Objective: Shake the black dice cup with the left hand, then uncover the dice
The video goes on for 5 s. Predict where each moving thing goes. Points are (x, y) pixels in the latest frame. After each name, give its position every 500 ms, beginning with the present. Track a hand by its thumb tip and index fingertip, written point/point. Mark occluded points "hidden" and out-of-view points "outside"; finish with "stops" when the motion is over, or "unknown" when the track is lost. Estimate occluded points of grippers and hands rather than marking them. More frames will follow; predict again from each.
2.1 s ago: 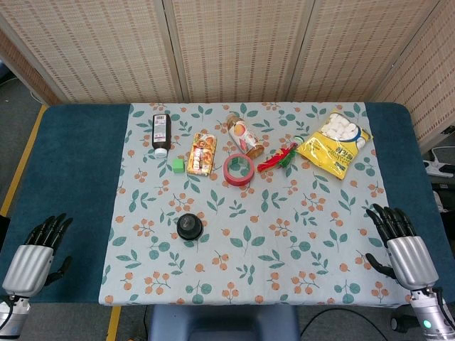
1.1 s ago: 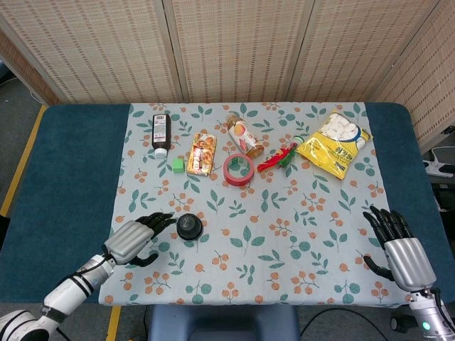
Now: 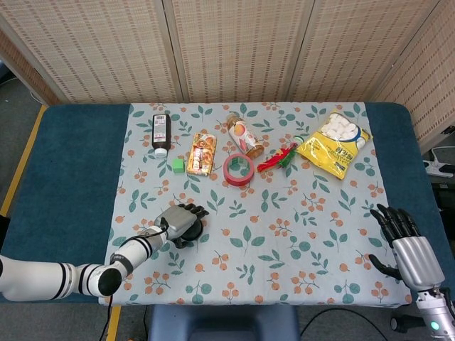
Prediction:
black dice cup lid: (189, 226) (189, 226) (189, 226) (187, 227) (185, 227) (180, 226) (172, 211) (177, 207) (178, 223) (182, 221) (186, 228)
black dice cup base with white dice: (191, 227) (191, 227) (190, 227) (188, 228) (187, 228) (183, 227) (176, 212) (182, 209) (183, 225) (188, 223) (191, 230)
left robot hand: (186, 244)/(208, 213) (183, 242)/(206, 212) (183, 242)/(204, 214) (180, 241)/(200, 215) (178, 241)/(198, 216) (173, 241)/(193, 213) (165, 228)/(184, 196) (172, 224)/(189, 192) (173, 238)/(191, 209) (179, 235)/(196, 206) (181, 243)/(199, 213)
right robot hand: (370, 255)/(370, 210) (368, 256)/(368, 212) (368, 256)/(368, 212) (369, 257)/(368, 212) (367, 258)/(366, 213) (368, 261)/(367, 215) (365, 263)/(364, 218) (363, 263)/(361, 218) (362, 266)/(359, 220) (359, 269)/(354, 224) (358, 268)/(354, 223)

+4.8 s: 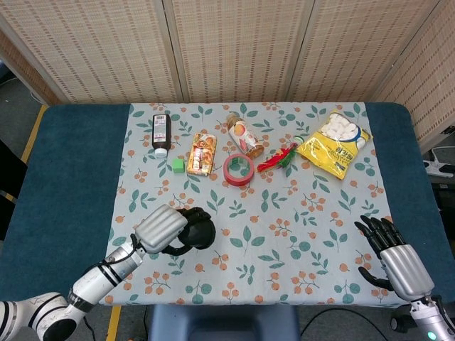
black dice cup lid: (195, 232) (172, 222) (161, 232) (163, 232) (166, 232) (162, 228) (163, 227) (164, 227) (163, 225) (165, 224) (164, 221)
black dice cup base with white dice: (201, 234) (176, 224) (162, 232) (164, 233) (167, 232) (164, 229) (164, 228) (164, 227) stops
left robot hand: (191, 247)/(210, 217) (167, 237)/(184, 207) (155, 245)/(172, 218) (156, 245)/(177, 212) (158, 244)/(180, 212) (155, 241)/(175, 209) (157, 241)/(179, 209) (155, 240)/(177, 207) (154, 239)/(172, 210) (155, 238)/(172, 210) (153, 234)/(170, 206)

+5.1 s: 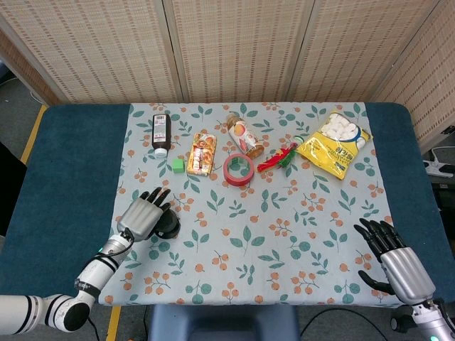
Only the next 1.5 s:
black dice cup lid: (164, 220) (138, 213) (134, 213) (133, 212)
left robot hand: (152, 233)/(170, 205) (129, 224)/(140, 198) (127, 224)/(140, 192) (106, 240)/(112, 202)

